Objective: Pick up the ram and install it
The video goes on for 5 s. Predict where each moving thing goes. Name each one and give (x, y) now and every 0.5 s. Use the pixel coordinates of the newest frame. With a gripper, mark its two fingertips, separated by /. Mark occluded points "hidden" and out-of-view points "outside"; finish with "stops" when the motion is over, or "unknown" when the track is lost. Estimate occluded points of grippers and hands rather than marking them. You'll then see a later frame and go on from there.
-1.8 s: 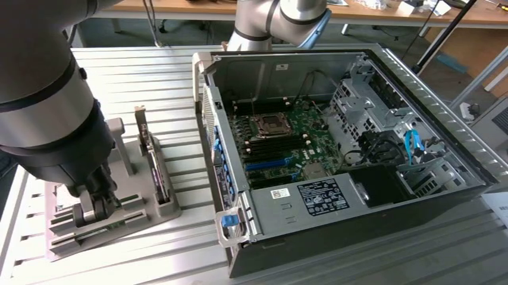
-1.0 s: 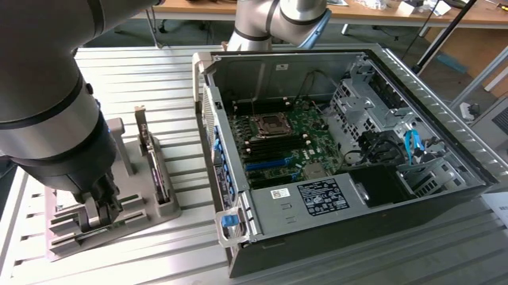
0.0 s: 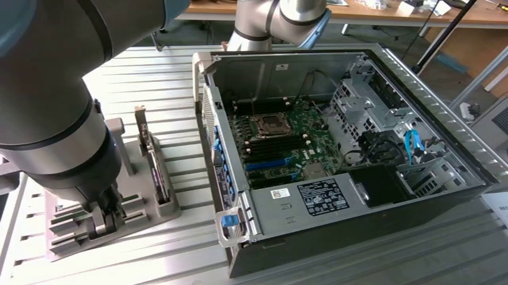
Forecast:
gripper: (116, 200)/(119, 214) (118, 203)/(121, 217) (120, 206)/(122, 219) (122, 210)/(124, 223) (124, 212)/(126, 225) (125, 215)/(128, 227) (124, 216)/(127, 228) (119, 217)/(121, 229) (115, 217)/(117, 230) (111, 218)/(113, 231) (106, 219)/(108, 232)

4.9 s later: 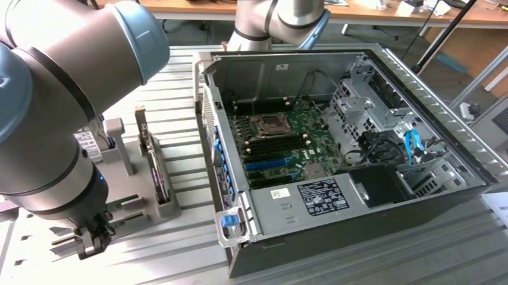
gripper: (107, 219)/(109, 231) (104, 218)/(106, 231) (104, 215)/(106, 227) (104, 216)/(106, 228) (104, 217)/(106, 229) (105, 218)/(107, 230) (105, 221)/(106, 226) (106, 223)/(106, 225) (104, 221)/(104, 223) (102, 219)/(102, 220) (100, 216)/(101, 218)

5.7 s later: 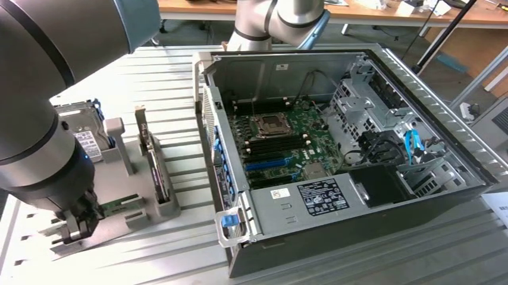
green RAM stick: (89, 218) (87, 216) (85, 214) (82, 211) (80, 209) (77, 206) (74, 202) (70, 199) (67, 194) (63, 190) (60, 185)
gripper: (97, 212)/(97, 214) (95, 209)/(95, 211) (93, 208)/(94, 209) (92, 206)/(92, 208) (89, 202)/(90, 204) (86, 198)/(86, 200) (83, 194)/(83, 196) (80, 190)/(80, 192) (76, 186)/(76, 188) (73, 182)/(73, 184) (69, 177)/(69, 179)

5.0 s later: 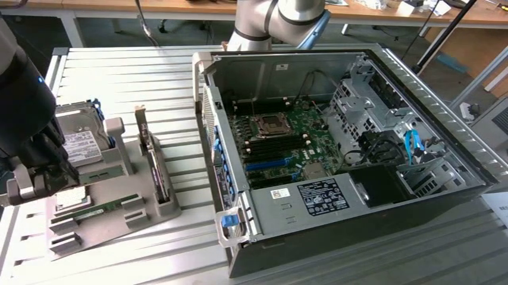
green RAM stick: (60, 185) (53, 179) (49, 175) (45, 172) (51, 171) (64, 169) (80, 167) (95, 166) (110, 164) (126, 161) (142, 159)
gripper: (69, 177)/(69, 179) (65, 172)/(65, 174) (61, 166)/(61, 168) (58, 163)/(59, 166) (59, 163)/(59, 166) (75, 161)/(75, 163) (92, 159)/(92, 161) (106, 157)/(106, 159) (121, 155)/(121, 157) (136, 153)/(136, 155) (153, 150)/(154, 152)

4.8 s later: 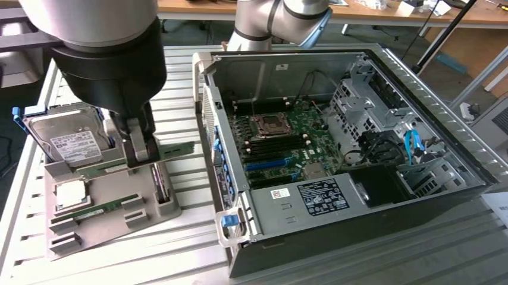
green RAM stick: (136, 160) (151, 158) (166, 156) (181, 154) (196, 152) (211, 150) (227, 148) (240, 147) (250, 145) (260, 144) (271, 142)
gripper: (146, 151)/(146, 153) (163, 149)/(163, 151) (175, 147)/(176, 149) (191, 145)/(191, 147) (206, 143)/(207, 145) (219, 141)/(220, 143) (233, 139)/(234, 141) (244, 138)/(245, 140) (251, 137)/(252, 139) (263, 135)/(264, 137) (275, 133)/(276, 135)

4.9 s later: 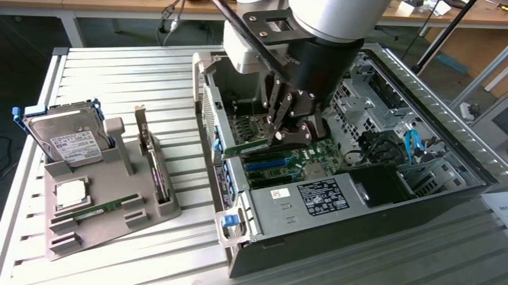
green RAM stick: (268, 142) (280, 141) (292, 140) (304, 139) (313, 137) (321, 135) (329, 132) (336, 129) (343, 125) (350, 122) (348, 113)
gripper: (272, 134)/(273, 135) (285, 132)/(285, 134) (297, 130)/(298, 132) (307, 129)/(308, 130) (319, 127)/(320, 129) (327, 126)/(328, 128) (339, 124)/(340, 126) (352, 122)/(353, 124) (360, 119)/(361, 121) (358, 112)/(359, 113) (353, 102)/(354, 104)

